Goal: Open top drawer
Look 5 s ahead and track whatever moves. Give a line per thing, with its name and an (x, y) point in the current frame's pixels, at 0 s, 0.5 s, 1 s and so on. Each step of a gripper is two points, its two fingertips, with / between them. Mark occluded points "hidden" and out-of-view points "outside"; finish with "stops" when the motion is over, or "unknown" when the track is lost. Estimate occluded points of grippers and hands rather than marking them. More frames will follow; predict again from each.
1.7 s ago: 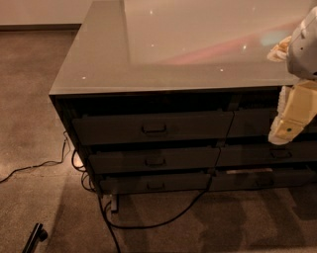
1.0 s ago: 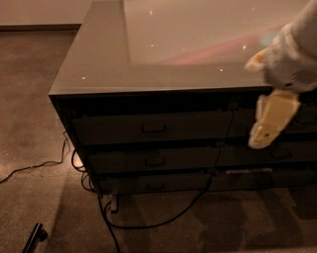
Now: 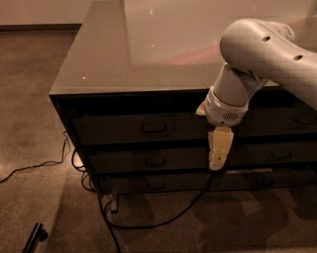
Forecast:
robot gripper with yellow fingers: (215, 168)/(198, 113) (207, 167)/(196, 112) (200, 165)/(191, 110) (195, 164)/(184, 109) (190, 162)/(180, 109) (189, 158)/(180, 107) (193, 150)/(187, 101) (191, 152)/(186, 103) (190, 153)/(186, 104) (188, 152)/(185, 105) (187, 151)/(184, 106)

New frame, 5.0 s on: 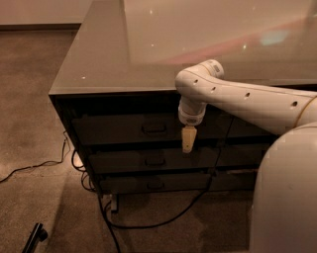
gray drawer with metal handle: (153, 127) (153, 128) (153, 130) (153, 132) (154, 135) (154, 136) (154, 139) (154, 141) (154, 141) (154, 145) (155, 149)
green chip bag: hidden hidden hidden hidden (153, 105) (153, 106) (153, 109) (154, 112) (154, 112) (154, 116) (155, 121)
robot gripper with yellow fingers: (187, 151)/(184, 106) (186, 146)/(185, 116) (187, 142)/(186, 122) (188, 140)/(187, 126) (190, 138)/(189, 130) (189, 144)/(188, 128) (189, 156)/(187, 121) (191, 165)/(188, 119) (198, 175)/(194, 127) (201, 170)/(198, 141) (204, 166)/(202, 155)

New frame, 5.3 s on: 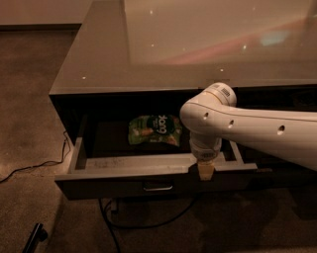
gray drawer with metal handle: (155, 157) (155, 156) (155, 154) (155, 148) (155, 146) (155, 149) (156, 159) (156, 166) stops
green chip bag: (155, 129) (155, 128) (155, 126) (154, 119) (154, 117) (154, 121) (156, 133) (156, 140) (156, 142) stops
robot gripper with yellow fingers: (206, 178)/(203, 151) (206, 177)/(203, 152) (205, 174)/(203, 153) (207, 186)/(203, 143) (212, 193)/(208, 149) (217, 194)/(213, 163) (219, 187)/(218, 177) (225, 197)/(223, 187) (226, 200)/(224, 189) stops

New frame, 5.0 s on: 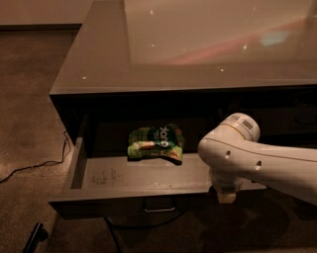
robot gripper with yellow fingers: (226, 202)/(224, 190) (227, 204)/(224, 188) (229, 216)/(224, 177) (230, 224)/(223, 166) (232, 220)/(222, 159) (232, 214)/(221, 151) (231, 205)/(220, 138) (229, 197)/(218, 131) (230, 197)/(219, 130) (222, 181)/(215, 139) (218, 168)/(215, 153)

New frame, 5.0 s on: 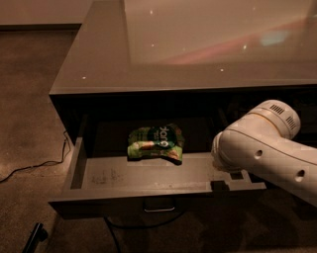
gray drawer with metal handle: (156, 168) (156, 168) (156, 168) (156, 169) (157, 171) (157, 172) (157, 172) (157, 173) (157, 175) (158, 178) (158, 179)
green chip bag: (156, 143) (156, 143) (156, 143) (156, 144) (156, 146) (156, 147) (156, 147) (156, 149) (156, 151) (157, 153) (157, 154)
robot gripper with yellow fingers: (218, 168)/(215, 153) (216, 166)/(214, 156) (214, 167)/(212, 159) (212, 171)/(210, 163) (210, 177)/(208, 169) (208, 182)/(207, 175) (208, 187)/(207, 179) (209, 185)/(208, 177) (211, 183)/(209, 175) (214, 188)/(212, 180) (215, 190)/(213, 182)

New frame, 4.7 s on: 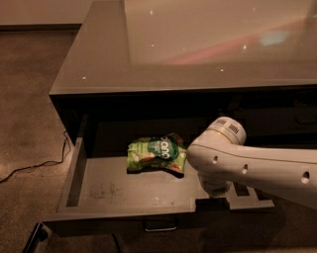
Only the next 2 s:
gray drawer with metal handle: (158, 178) (158, 179) (158, 179) (158, 182) (158, 192)
green chip bag: (157, 154) (157, 154) (157, 154) (157, 158) (158, 170)
robot gripper with yellow fingers: (214, 189)/(213, 181) (215, 190)/(213, 182) (215, 190)/(213, 182) (217, 198)/(213, 178) (223, 221)/(212, 165)

